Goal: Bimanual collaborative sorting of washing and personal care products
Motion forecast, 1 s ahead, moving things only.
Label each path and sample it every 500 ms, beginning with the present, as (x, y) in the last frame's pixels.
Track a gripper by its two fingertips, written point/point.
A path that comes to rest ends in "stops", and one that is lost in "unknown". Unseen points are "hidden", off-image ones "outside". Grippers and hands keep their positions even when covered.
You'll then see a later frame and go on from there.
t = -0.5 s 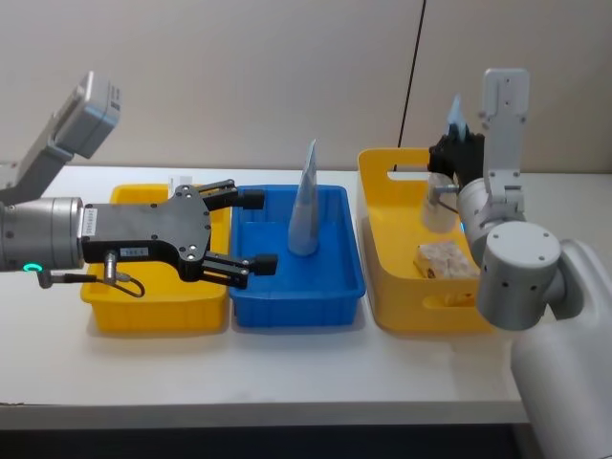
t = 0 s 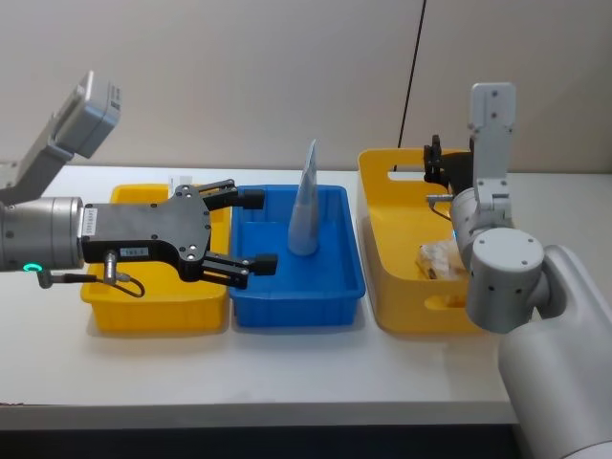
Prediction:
white tube with light blue end: hidden (433, 248) (407, 264)
robot's right gripper: (440, 137)/(472, 135) (418, 113)/(479, 110) (417, 102)/(481, 98)

